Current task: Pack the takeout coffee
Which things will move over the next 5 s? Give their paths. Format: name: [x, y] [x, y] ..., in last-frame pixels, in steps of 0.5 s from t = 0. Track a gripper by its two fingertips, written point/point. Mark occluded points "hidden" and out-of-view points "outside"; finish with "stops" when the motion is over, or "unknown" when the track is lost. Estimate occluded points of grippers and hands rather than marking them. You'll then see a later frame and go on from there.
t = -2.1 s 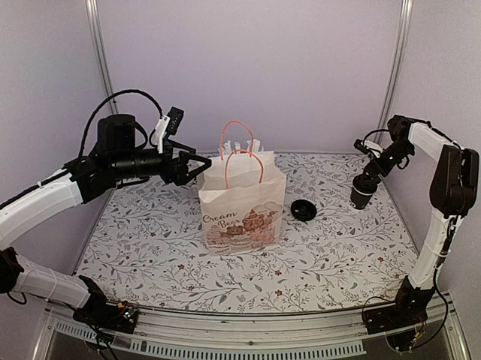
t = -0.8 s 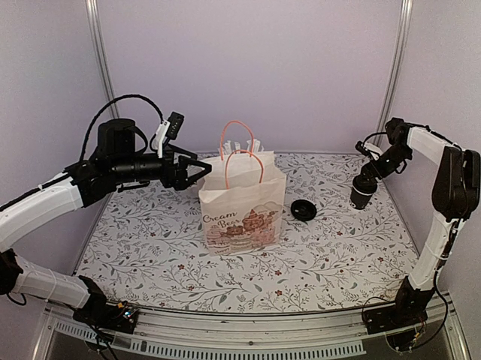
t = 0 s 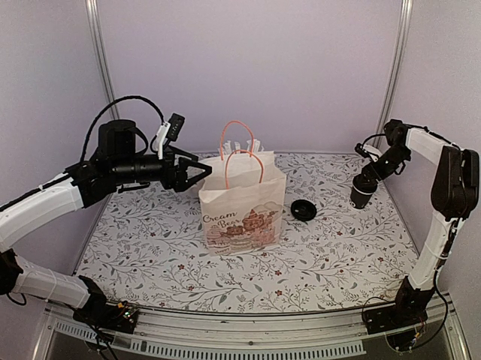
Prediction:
paper bag with orange handles: [242, 204] [242, 204] [242, 204] [242, 207] [243, 209] [246, 215] [253, 226] [252, 223] [260, 244] stops
black lidded coffee cup: [362, 192] [339, 191] [327, 148] [294, 156] [261, 165] [260, 199] [271, 220] [266, 213] [269, 231] stops
brown cardboard cup carrier: hidden hidden hidden hidden hidden [240, 230] [245, 234] [244, 233] [249, 240] stops
robot's left gripper: [197, 159]/[210, 170] [192, 149]/[208, 160] [208, 144]/[224, 155] [214, 146]/[228, 157] [221, 159]/[230, 167] [218, 154]/[227, 167] [207, 162]/[221, 171] [224, 195]/[236, 202] [243, 213]/[252, 222] [230, 201]/[241, 210] [230, 209]/[242, 216]
robot's right gripper: [360, 185]/[371, 178] [339, 185]/[349, 175] [333, 145]/[340, 131] [297, 147]/[297, 122] [265, 165]/[265, 141] [266, 205]/[261, 179] [285, 229]/[275, 199] [277, 218]/[269, 187] [282, 241]/[269, 211] [284, 239]/[273, 209] [281, 240]/[270, 212]

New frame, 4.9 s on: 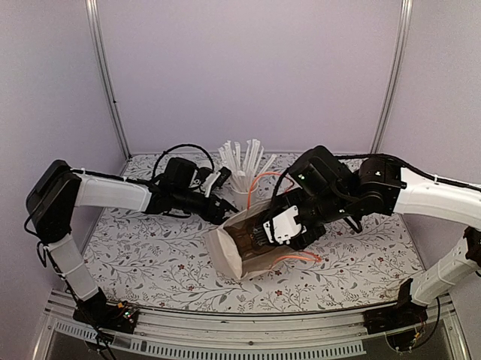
paper bag with orange handles: [259, 241] [261, 244] [261, 246] [261, 242] [261, 240] [260, 238] [259, 233] [257, 229] [254, 230] [251, 239] [250, 241]
black lidded coffee cup: [269, 234] [270, 238] [270, 241] [268, 238] [262, 242] [259, 243] [255, 242] [253, 240] hidden hidden hidden
robot's left gripper: [230, 209]/[241, 216] [233, 210]/[243, 216] [235, 213]/[246, 219] [237, 213]/[248, 218] [238, 213]/[248, 219] [239, 214]/[248, 220] [241, 215]/[249, 221] [245, 212]/[252, 217] [243, 217]/[250, 222] [239, 219]/[246, 225] [235, 212]/[242, 218]
robot's right gripper: [282, 240]/[270, 212] [283, 245]/[271, 219] [286, 247]/[274, 222] [279, 241]/[269, 215] [276, 245]/[266, 220] [274, 247]/[265, 223] [272, 246]/[262, 222] [270, 242]/[261, 218] [270, 247]/[260, 224] [270, 254]/[259, 232] [269, 258]/[258, 236]

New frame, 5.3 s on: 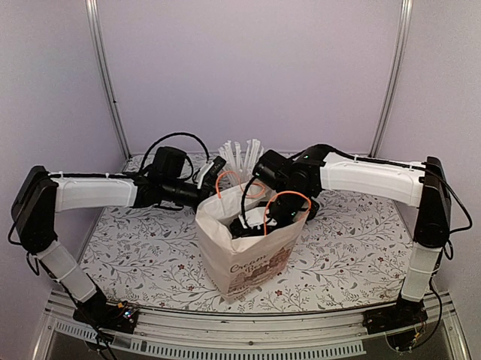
paper bag with orange handles: [250, 241] [247, 239] [246, 239] [245, 239] [247, 240] [250, 240] [254, 241] [258, 241] [259, 242] [264, 245] [285, 264]
robot's left gripper: [227, 201]/[236, 209] [207, 178]/[220, 187] [207, 177]/[221, 189] [194, 172]/[210, 185] [206, 185]/[219, 199] [214, 191]/[223, 202] [217, 193]/[224, 202] [221, 193]/[227, 200] [222, 191]/[227, 197] [228, 187]/[233, 192] [235, 191]/[239, 194]
robot's right gripper: [267, 254]/[258, 234] [265, 253]/[257, 233] [262, 254]/[256, 233] [262, 254]/[256, 234] [261, 254]/[256, 233] [262, 254]/[256, 233] [266, 258]/[259, 228] [264, 255]/[255, 223] [263, 241]/[251, 205] [263, 223]/[251, 181] [295, 171]/[292, 126]

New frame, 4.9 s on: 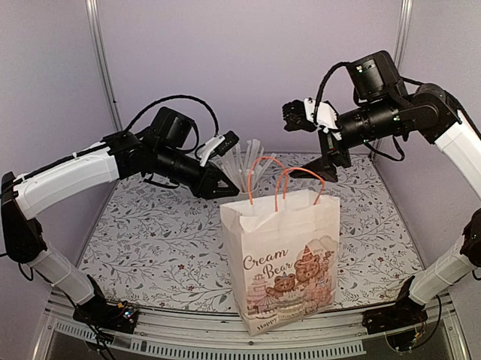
paper bag with orange handles: [282, 258] [306, 306] [296, 296] [296, 295] [289, 287] [252, 234] [232, 235] [243, 235] [221, 217] [213, 216] [211, 216]
black lidded coffee cup: hidden [316, 313] [308, 308] [307, 308] [300, 301] [258, 236] [242, 230] [251, 240] [236, 226] hidden hidden
brown cardboard cup carrier: hidden [298, 325] hidden hidden hidden [242, 245] [224, 234] [233, 247] hidden hidden hidden
robot's left gripper: [234, 190]/[238, 193] [239, 195]/[241, 198] [254, 200]/[262, 217] [258, 229]/[267, 247] [269, 248]/[269, 248] [230, 202]/[230, 202] [225, 210]/[225, 210] [222, 208]/[222, 208] [192, 186]/[192, 186] [183, 175]/[192, 182] [173, 167]/[182, 174]
robot's right gripper: [290, 175]/[286, 130] [295, 185]/[291, 142] [311, 158]/[317, 126] [326, 179]/[337, 153] [325, 180]/[335, 154] [320, 181]/[330, 156] [318, 184]/[328, 160] [310, 184]/[318, 162] [286, 167]/[293, 153] [274, 160]/[279, 155] [272, 158]/[274, 157]

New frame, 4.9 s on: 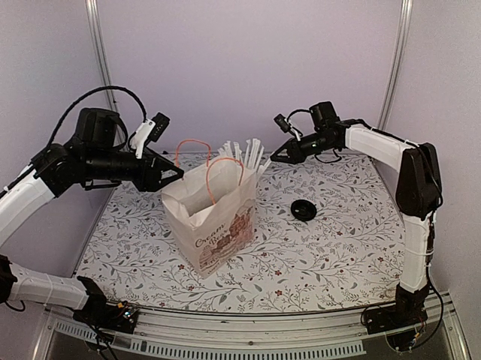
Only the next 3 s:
white wrapped straw: [256, 180] [256, 178] [268, 150] [283, 138] [275, 143] [235, 166] [216, 200]
robot's left gripper: [173, 166]/[183, 174] [164, 165]/[173, 171] [159, 157]/[170, 163] [145, 148]/[160, 153] [140, 148]/[155, 152] [141, 159]/[156, 163] [143, 163]/[160, 168]
robot's right gripper: [272, 158]/[274, 156] [274, 155]/[274, 155] [291, 125]/[291, 125] [312, 114]/[312, 114] [306, 121]/[306, 120] [257, 139]/[257, 139] [246, 150]/[246, 127]

